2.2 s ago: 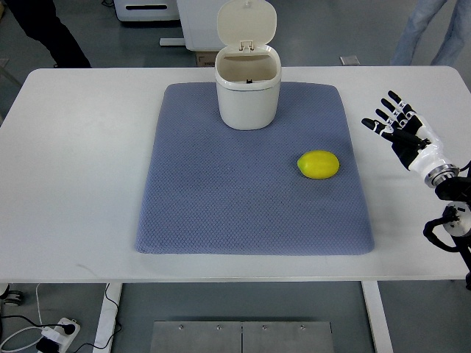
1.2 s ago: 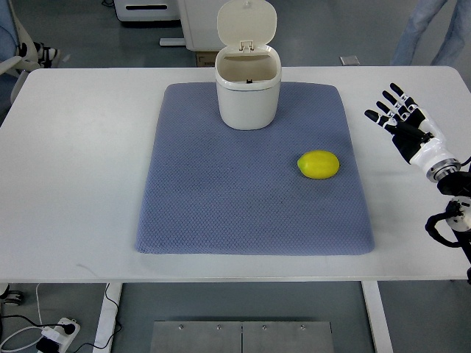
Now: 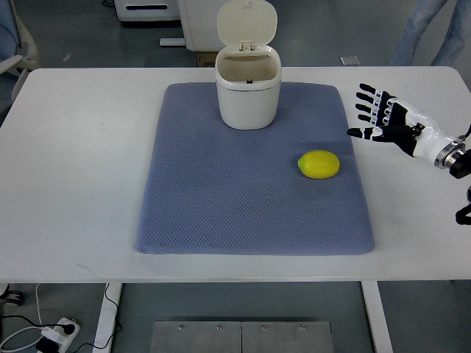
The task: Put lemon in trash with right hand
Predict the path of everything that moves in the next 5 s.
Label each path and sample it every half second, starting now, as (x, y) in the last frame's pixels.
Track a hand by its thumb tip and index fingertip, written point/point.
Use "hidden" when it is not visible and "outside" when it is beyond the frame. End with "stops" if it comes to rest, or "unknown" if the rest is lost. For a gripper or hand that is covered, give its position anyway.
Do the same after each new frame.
yellow lemon: (319, 165) (319, 165) (319, 165) (319, 165) (318, 165) (318, 165) (319, 165) (320, 167) (328, 149) (336, 106) (320, 65)
black and white robot hand: (348, 132)/(358, 94) (334, 149)/(334, 102) (322, 166)/(314, 111) (310, 176)/(299, 121) (303, 184)/(293, 130) (302, 186)/(295, 138) (301, 179)/(295, 145) (302, 173)/(297, 158) (308, 150)/(305, 140) (315, 105)/(312, 95) (298, 63)/(295, 53)

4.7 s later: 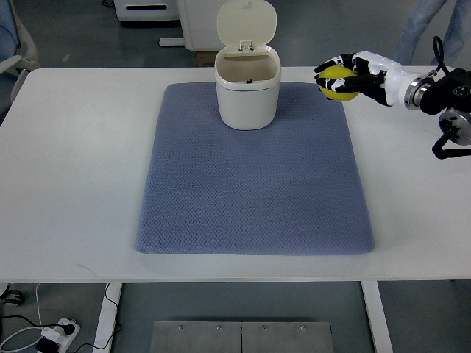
yellow lemon: (339, 83) (302, 50) (271, 31) (266, 34) (279, 45) (280, 47) hidden hidden hidden hidden hidden
black and white robot hand: (317, 80)/(315, 71) (281, 47)/(276, 37) (250, 30)/(245, 18) (245, 33)/(241, 21) (258, 45)/(256, 32) (258, 48)/(258, 34) (255, 53)/(260, 30) (241, 67)/(250, 34) (241, 73)/(253, 34) (263, 63)/(278, 21) (306, 43)/(327, 13)

